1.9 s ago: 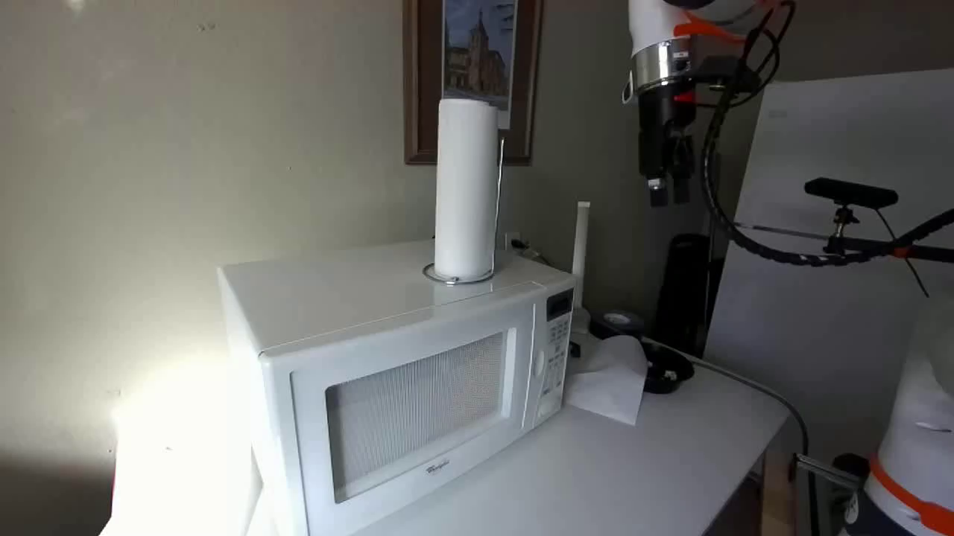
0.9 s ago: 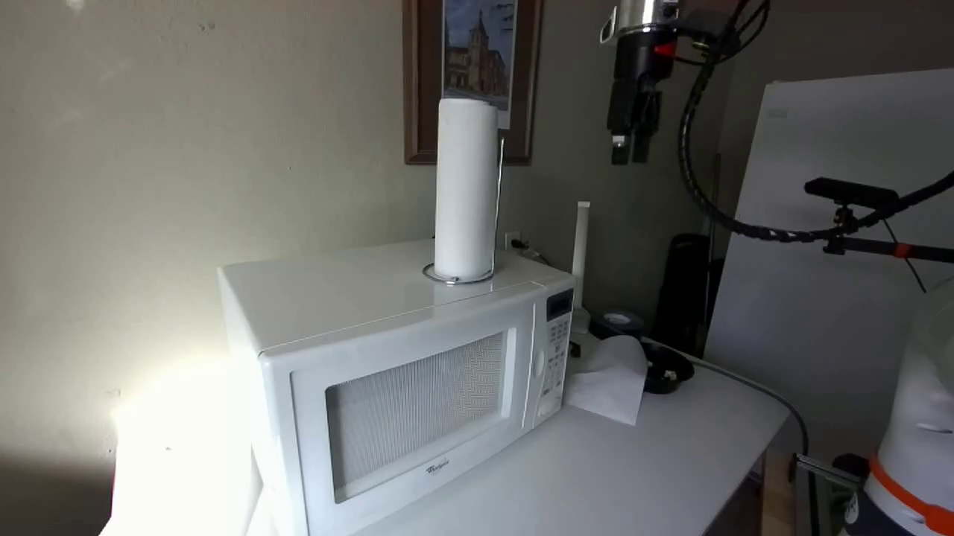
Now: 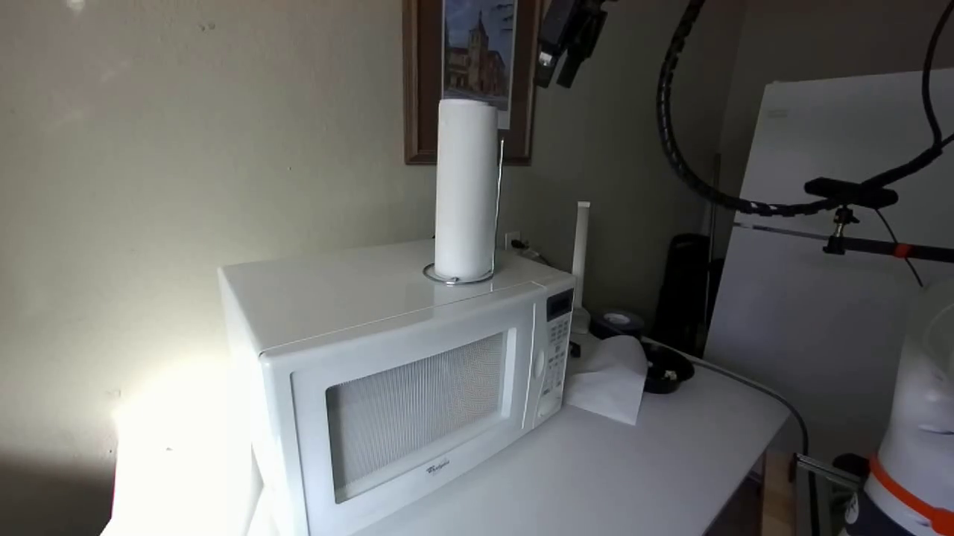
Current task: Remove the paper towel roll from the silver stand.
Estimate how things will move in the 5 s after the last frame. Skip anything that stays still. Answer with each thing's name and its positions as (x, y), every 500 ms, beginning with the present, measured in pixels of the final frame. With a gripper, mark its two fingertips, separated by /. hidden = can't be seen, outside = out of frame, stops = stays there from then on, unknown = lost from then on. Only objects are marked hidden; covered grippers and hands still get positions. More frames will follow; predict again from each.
gripper: (563, 86)/(541, 86) (526, 89)/(495, 85) (503, 98)/(473, 91) (491, 103)/(466, 97) (490, 107)/(459, 100) (486, 111)/(462, 106) (477, 109)/(472, 107) (487, 113)/(463, 108) (484, 118)/(465, 114) (477, 117)/(471, 116) (476, 110)/(470, 109)

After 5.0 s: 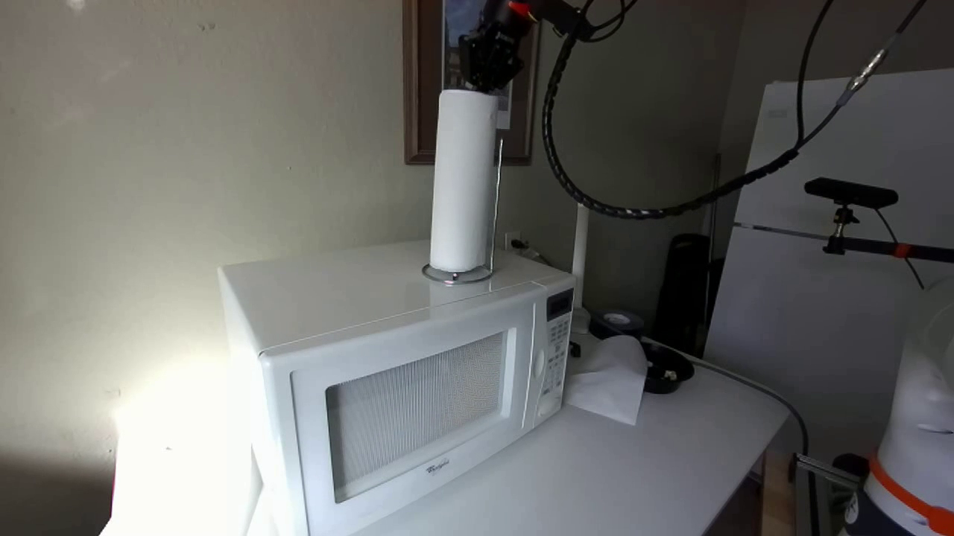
white paper towel roll: (464, 182) (458, 165) (461, 132) (467, 104) (476, 80) (483, 62) (489, 35) (495, 17) (517, 10) (542, 4) (601, 21)
gripper: (476, 110)/(470, 109) (470, 93)/(464, 92) (475, 59)/(470, 57) (484, 27)/(479, 25) outside outside outside outside outside outside outside

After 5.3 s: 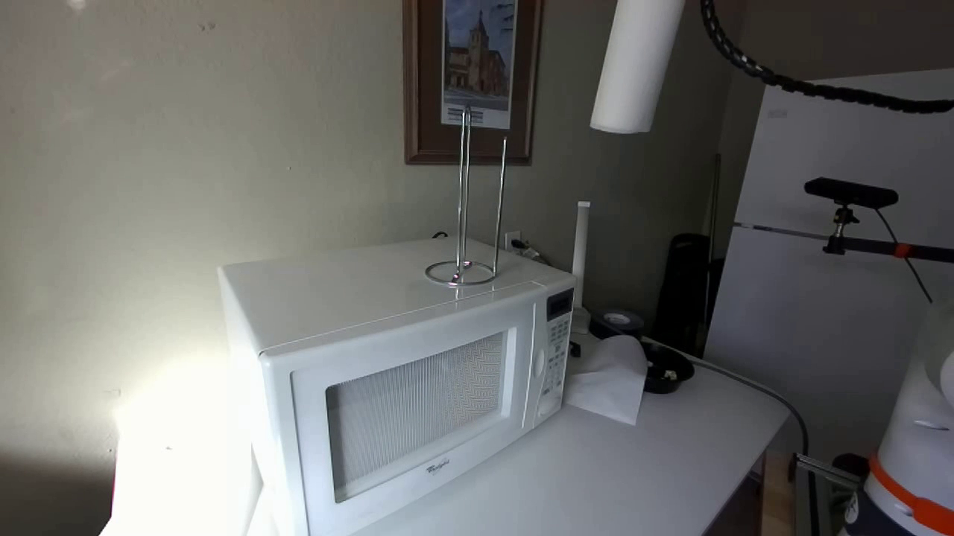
white paper towel roll: (641, 33) (658, 82) (642, 141) (630, 192) (604, 206) (588, 220) (575, 242) (567, 262) (567, 278) (564, 291) (564, 300)
gripper: outside outside (659, 67)/(652, 67) (646, 119)/(641, 119) (625, 139)/(619, 139) (613, 161)/(608, 161) (597, 189)/(591, 188) (587, 212)/(582, 212) (588, 229)/(583, 229) (581, 243)/(576, 243) (578, 253)/(573, 254)

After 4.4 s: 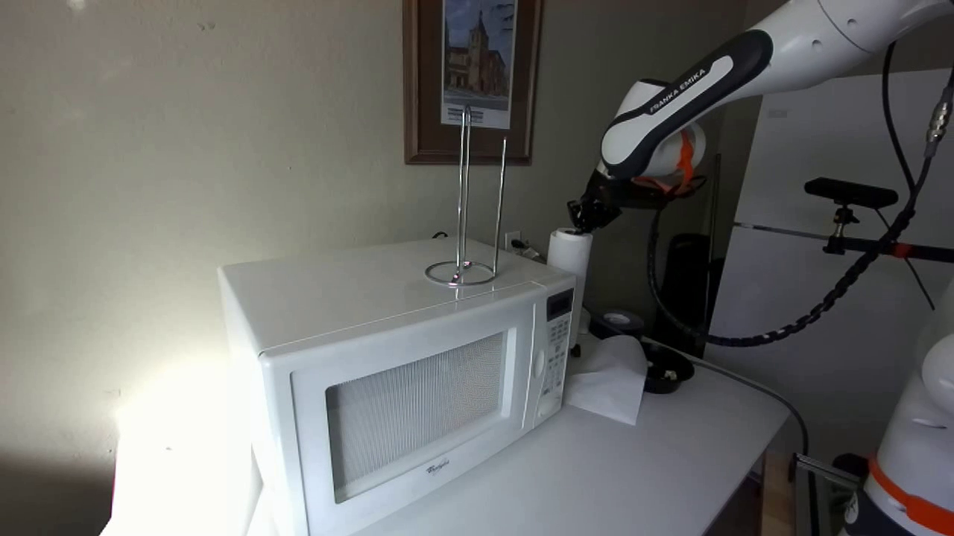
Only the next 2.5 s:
white paper towel roll: (563, 289) (564, 298) (565, 307) (566, 314) stops
gripper: (582, 240)/(577, 240) (578, 252)/(574, 252) (582, 257)/(568, 257) (590, 247)/(560, 247) (593, 211)/(561, 209) (609, 191)/(576, 189)

